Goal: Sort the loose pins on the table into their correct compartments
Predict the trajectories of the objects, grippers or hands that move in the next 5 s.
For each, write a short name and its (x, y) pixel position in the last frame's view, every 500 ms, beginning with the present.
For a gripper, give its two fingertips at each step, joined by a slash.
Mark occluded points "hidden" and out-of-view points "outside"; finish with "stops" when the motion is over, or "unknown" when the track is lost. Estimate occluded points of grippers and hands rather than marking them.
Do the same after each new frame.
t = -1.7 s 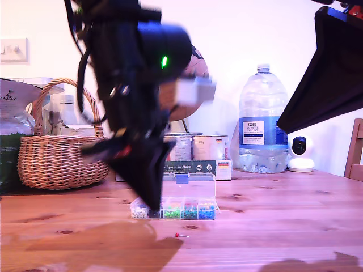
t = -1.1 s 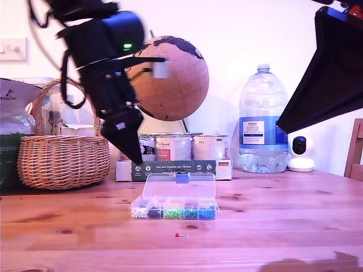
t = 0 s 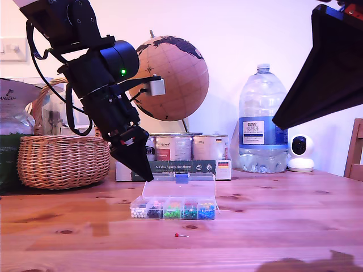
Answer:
robot's left gripper: (151, 181)/(151, 181) (149, 188)/(149, 188) (147, 188)/(147, 188) (144, 187)/(145, 188) (142, 190)/(142, 190) (135, 175)/(135, 175) (135, 105)/(136, 105) (89, 114)/(89, 114) (71, 107)/(71, 107) (68, 117)/(68, 117) (68, 117)/(68, 117)
robot's right gripper: (275, 125)/(276, 125) (275, 124)/(275, 124) (274, 123)/(274, 124) (273, 123)/(274, 123) (269, 119)/(269, 119) (238, 79)/(238, 79) (237, 110)/(237, 110) (212, 95)/(212, 96) (224, 132)/(224, 132) (213, 160)/(214, 160) (221, 183)/(224, 183)

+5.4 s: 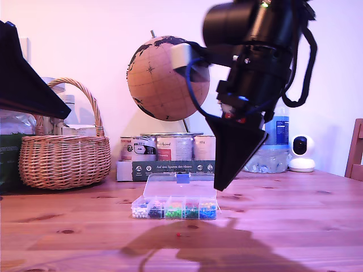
robot's right gripper: (219, 191)/(221, 188) (209, 183)/(210, 179) (191, 187)/(192, 183) (175, 201)/(176, 196) (171, 221)/(173, 216) (177, 229)/(178, 224) (179, 232)/(181, 227) (178, 233)/(179, 228) (178, 239)/(179, 233) (178, 239)/(179, 235) (178, 238)/(178, 237)

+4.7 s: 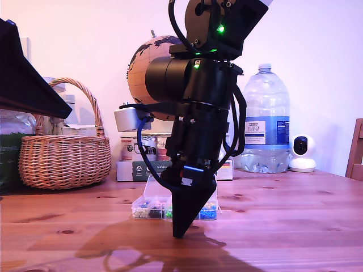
red-headed pin: hidden hidden hidden hidden hidden (189, 190) (194, 190) (192, 203) stops
robot's left gripper: (69, 116)/(69, 116) (69, 116)/(69, 116) (69, 116)/(69, 116) (69, 116)/(69, 116) (69, 117)/(69, 116) (69, 116)/(69, 116) (69, 116)/(69, 116) (69, 116)/(69, 116) (69, 116)/(69, 116) (78, 101)/(78, 101) (87, 60)/(87, 60)
robot's right gripper: (178, 238)/(178, 237) (182, 239)/(182, 238) (171, 221)/(171, 220) (177, 191)/(177, 190) (179, 183)/(180, 183) (187, 191)/(188, 191) (192, 191)/(192, 191) (189, 191)/(192, 190) (190, 190)/(191, 190) (191, 142)/(191, 142) (184, 96)/(185, 96)

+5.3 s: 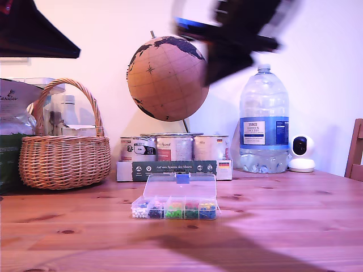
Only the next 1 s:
robot's left gripper: (77, 56)/(77, 56) (71, 58)/(71, 58) (70, 79)/(70, 79)
robot's right gripper: (214, 89)/(214, 89) (279, 91)/(280, 91) (306, 66)/(307, 66)

